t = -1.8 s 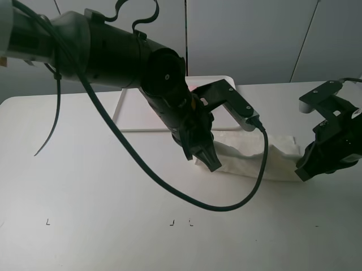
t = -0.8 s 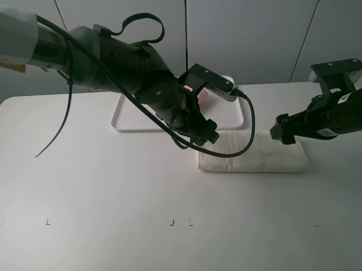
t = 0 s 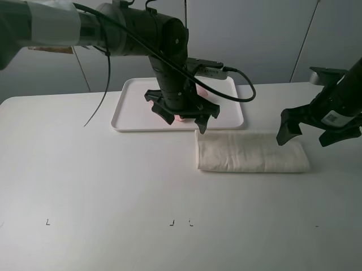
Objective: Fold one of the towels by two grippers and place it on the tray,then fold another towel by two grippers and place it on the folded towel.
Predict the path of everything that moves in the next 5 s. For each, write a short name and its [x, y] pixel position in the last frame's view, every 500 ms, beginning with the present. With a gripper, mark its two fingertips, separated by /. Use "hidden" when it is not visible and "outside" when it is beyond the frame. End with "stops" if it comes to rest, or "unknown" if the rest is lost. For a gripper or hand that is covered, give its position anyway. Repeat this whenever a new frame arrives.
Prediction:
left gripper: [170, 124]/[203, 134] [168, 137]/[201, 144] [167, 144]/[200, 149] [166, 148]/[199, 153] [166, 149]/[199, 154] [165, 149]/[198, 155] [164, 149]/[197, 156] [163, 148]/[195, 156] [164, 145]/[196, 153] [168, 139]/[199, 146] [169, 139]/[199, 147]
right gripper: [280, 145]/[323, 146] [279, 149]/[321, 150] [277, 148]/[319, 149] [277, 149]/[318, 150] [278, 152]/[318, 153] [279, 155]/[318, 156] [281, 156]/[311, 156] [285, 156]/[300, 155] [287, 157]/[292, 154] [286, 157]/[291, 155] [284, 158]/[288, 157]

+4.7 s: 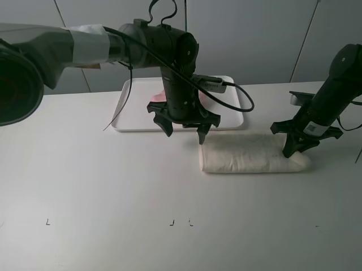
cream towel: [254, 152] [250, 154] [246, 157] [242, 159] [242, 159] [241, 158] [234, 156] [219, 155] [209, 155] [205, 155] [204, 152]
left gripper: [169, 137]/[201, 144] [169, 141]/[199, 148] [169, 145]/[196, 153] [169, 149]/[194, 157] [168, 149]/[193, 158] [168, 149]/[192, 158] [167, 148]/[191, 159] [166, 149]/[190, 158] [165, 150]/[189, 156] [164, 134]/[189, 141] [161, 104]/[186, 110]
right gripper: [286, 157]/[290, 155] [283, 159]/[287, 157] [279, 161]/[283, 159] [276, 164]/[280, 161] [276, 163]/[280, 160] [276, 156]/[280, 154] [262, 142]/[265, 141] [232, 139]/[236, 139] [216, 141]/[219, 143] [206, 145]/[209, 147] [205, 139]/[210, 142]

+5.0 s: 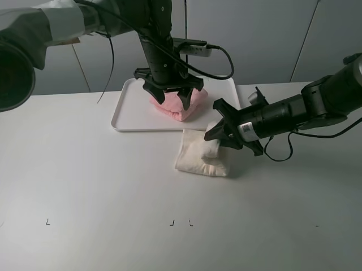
cream towel: [204, 152] [203, 151] [203, 151] [203, 150] [203, 150] [206, 149] [206, 124] [184, 66] [176, 72] [172, 84] [172, 89]
left gripper: [161, 104]/[186, 110] [160, 104]/[185, 110] [158, 103]/[183, 109] [157, 103]/[182, 109] [157, 99]/[179, 104] [157, 88]/[172, 91] [120, 94]/[139, 99] [90, 105]/[113, 111] [82, 108]/[110, 117] [75, 111]/[106, 122] [71, 111]/[103, 125]
right gripper: [205, 139]/[209, 142] [213, 140]/[222, 147] [222, 141]/[234, 151] [222, 142]/[236, 155] [215, 145]/[226, 154] [217, 146]/[222, 149] [217, 116]/[220, 118] [194, 57]/[198, 60] [185, 65]/[189, 67] [181, 79]/[185, 81] [176, 71]/[197, 79]

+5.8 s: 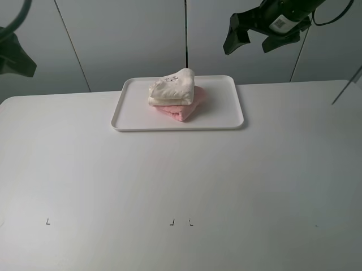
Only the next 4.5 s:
right gripper: [226, 54]/[264, 51] [291, 97]/[295, 103] outside outside outside outside outside outside outside outside

